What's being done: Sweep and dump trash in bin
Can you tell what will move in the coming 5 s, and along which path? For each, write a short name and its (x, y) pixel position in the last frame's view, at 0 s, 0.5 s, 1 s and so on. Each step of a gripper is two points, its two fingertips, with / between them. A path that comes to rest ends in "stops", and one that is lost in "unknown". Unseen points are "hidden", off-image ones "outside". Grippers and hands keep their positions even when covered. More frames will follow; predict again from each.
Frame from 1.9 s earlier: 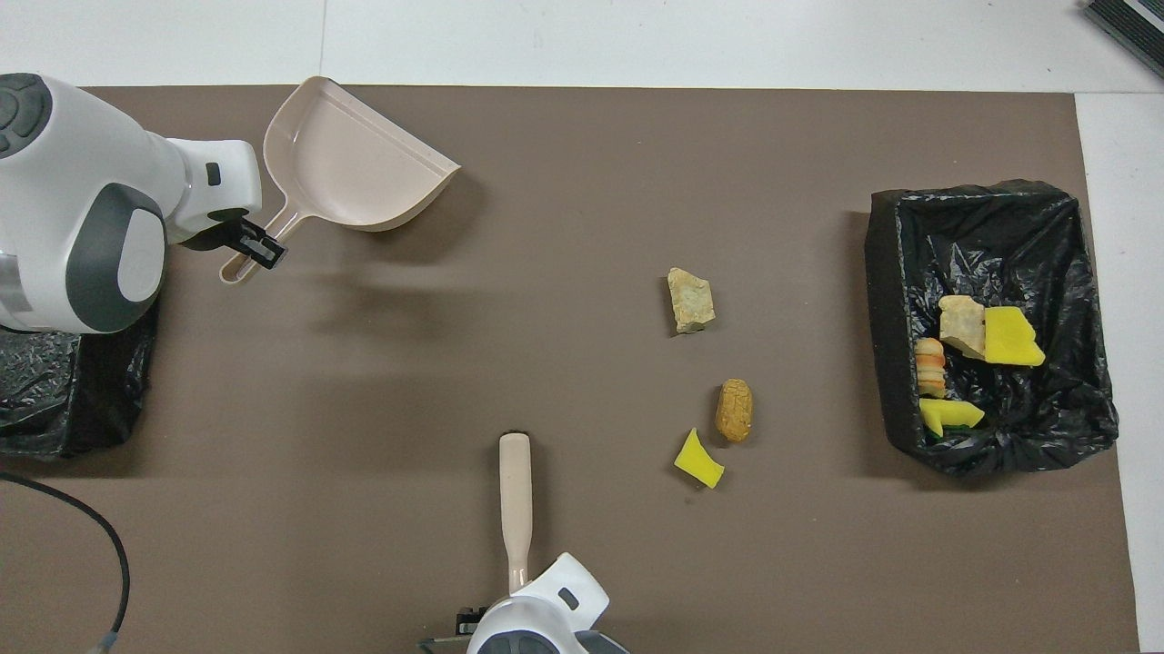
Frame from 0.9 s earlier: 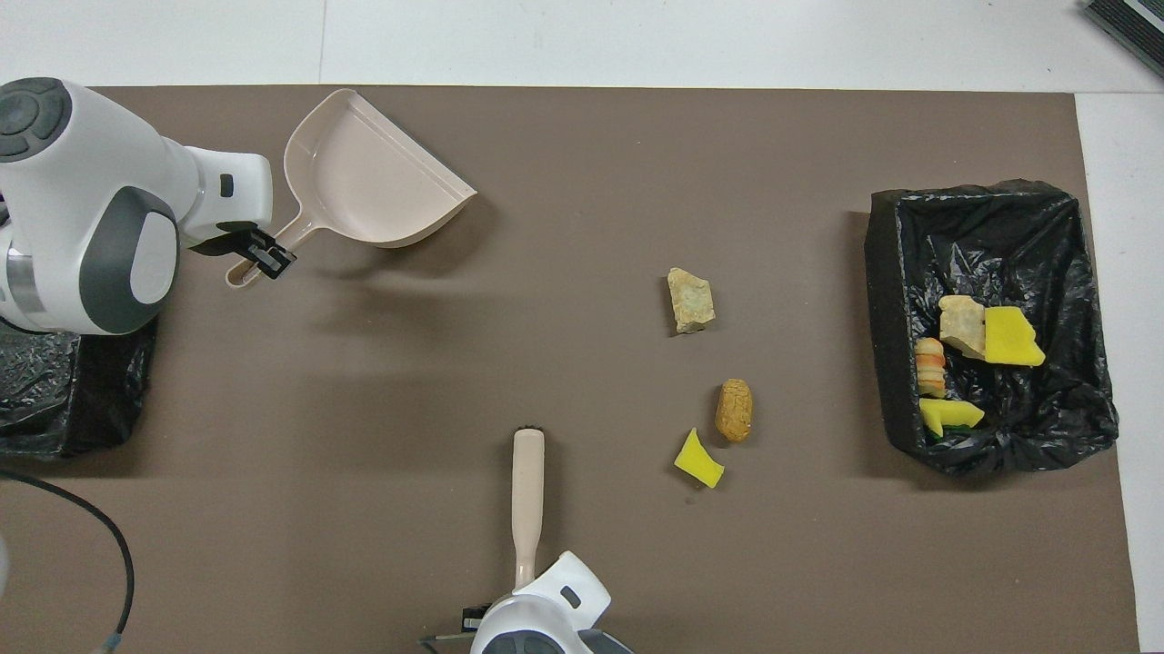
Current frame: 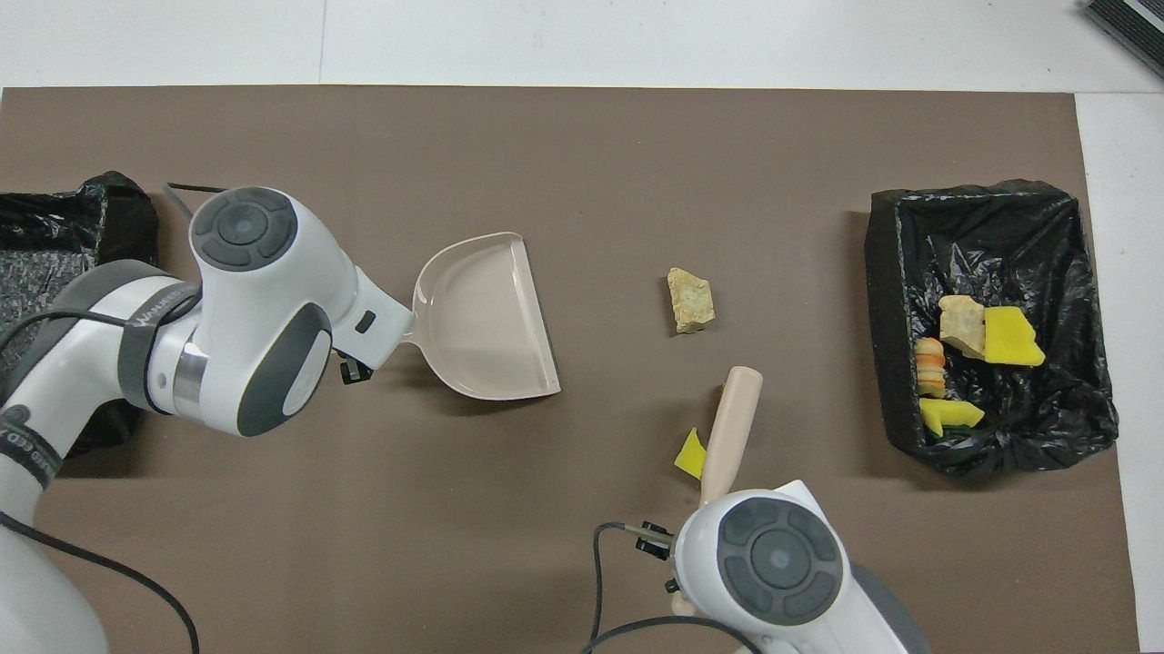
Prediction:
beige dustpan: (469, 322) (500, 365) (551, 416) (556, 421) (558, 418) (552, 412) (545, 403) (541, 394) (538, 358) (551, 347) (553, 350)
beige hand brush: (711, 492) (765, 494) (773, 532) (725, 538) (661, 475) (606, 456) (614, 449) (698, 419) (785, 370) (677, 401) (611, 412)
yellow sponge scrap: (697, 460) (697, 460) (697, 460) (697, 460) (647, 422) (576, 446) (556, 448) (555, 441) (554, 406) (563, 394) (543, 373)
brown nugget: hidden (735, 409) (735, 409) (731, 405) (717, 371) (709, 371) (709, 372) (709, 372) (703, 374) (641, 389) (574, 406)
striped bread piece: (689, 300) (689, 300) (689, 300) (689, 300) (689, 300) (689, 300) (689, 300) (689, 300) (683, 302) (623, 319) (577, 325)
robot's left gripper: (366, 349)/(362, 326) (423, 413)/(419, 390) (456, 454)/(451, 431) (458, 451)/(453, 427) (457, 445)/(453, 422) (452, 441)/(447, 417) (444, 434)/(439, 411) (441, 416)/(434, 394) (450, 384)/(442, 363) (456, 390)/(449, 368) (458, 384)/(453, 362)
robot's right gripper: (702, 564)/(680, 555) (777, 577)/(755, 570) (724, 612)/(704, 604) (673, 557)/(654, 548) (610, 516)/(591, 507) (577, 519)/(557, 511) (678, 507)/(655, 504) (810, 438)/(789, 442) (817, 429)/(798, 434) (704, 460)/(685, 464) (630, 475)/(611, 479)

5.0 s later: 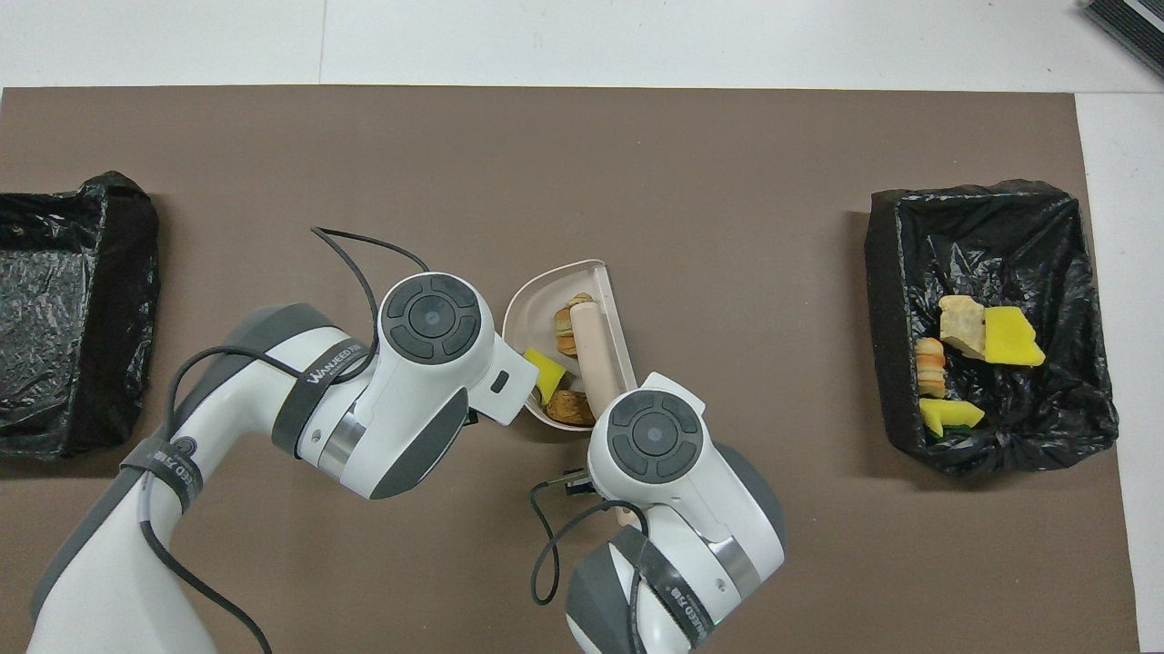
beige dustpan: (553, 351) (540, 347) (488, 320) (444, 296) (219, 260) (22, 295) (8, 296) (3, 283) hidden hidden hidden
beige hand brush: (607, 412) (606, 411) (618, 421) (599, 448) (529, 538) stops
yellow sponge scrap: (542, 372) (526, 358) (472, 334) (423, 313) (202, 277) (10, 315) hidden hidden hidden hidden hidden
brown nugget: (571, 407) (551, 400) (497, 376) (450, 356) (224, 328) (23, 371) hidden (29, 349) (46, 338) (60, 329) (60, 329)
striped bread piece: (575, 325) (564, 323) (513, 300) (468, 276) (257, 242) (54, 277) (17, 266) (18, 270) (50, 274) (67, 271) (67, 271)
robot's left gripper: (458, 383)/(453, 361) (440, 370)/(437, 347) (374, 340)/(372, 318) (234, 294)/(233, 269) (70, 285)/(70, 259) outside outside outside outside outside outside
robot's right gripper: (629, 476)/(609, 480) (629, 479)/(608, 482) (634, 498)/(612, 499) (571, 590)/(549, 590) (541, 612)/(520, 612) (550, 609)/(509, 610) (576, 562)/(505, 556) (684, 453)/(610, 437) (898, 362)/(806, 343) (1003, 325)/(895, 309) (1004, 315)/(897, 300)

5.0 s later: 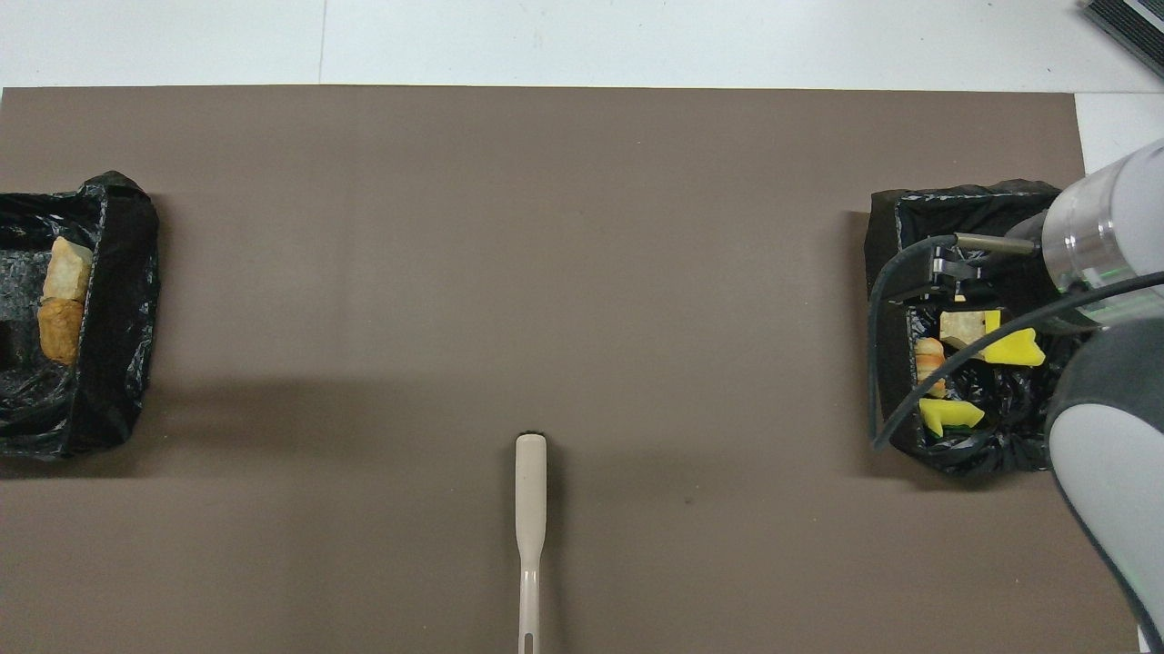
beige dustpan: hidden hidden (105, 278) (206, 249) (502, 242) (534, 252) stops
robot's left gripper: outside outside (9, 324)/outside (270, 329)/(245, 316) (492, 325)/(468, 322) (543, 337)/(509, 338) (461, 271)/(387, 277) (253, 242)/(168, 239) (144, 293)/(46, 283) (154, 318)/(55, 306) (149, 314)/(48, 301)
robot's right gripper: (1002, 315)/(895, 301) (1012, 317)/(903, 303) (1045, 316)/(938, 296) (1061, 316)/(954, 294) stops

